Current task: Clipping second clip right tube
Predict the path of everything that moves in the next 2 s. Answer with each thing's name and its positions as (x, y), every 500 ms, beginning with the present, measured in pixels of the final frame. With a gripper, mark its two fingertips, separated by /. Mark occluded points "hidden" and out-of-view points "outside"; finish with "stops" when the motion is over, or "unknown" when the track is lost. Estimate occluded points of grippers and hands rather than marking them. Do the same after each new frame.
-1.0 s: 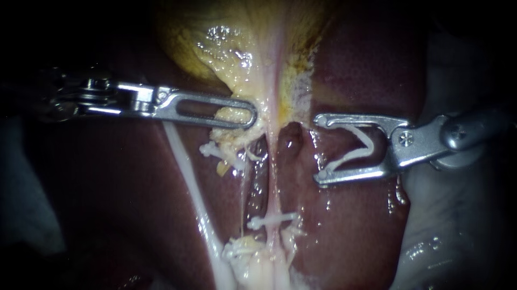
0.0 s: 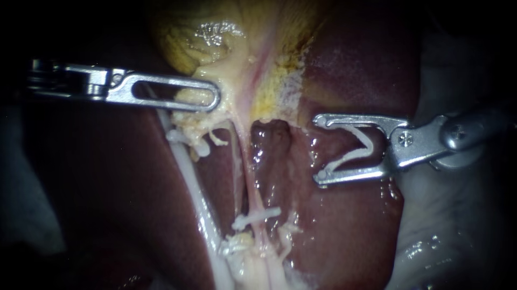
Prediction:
white surgical clip: (347, 148) (315, 167) (282, 187) (260, 201) (254, 207)
right gripper: (314, 120)/(315, 180) (289, 142)/(284, 196) (264, 164)/(252, 212) (243, 182)/(231, 224) (233, 190)/(225, 229)

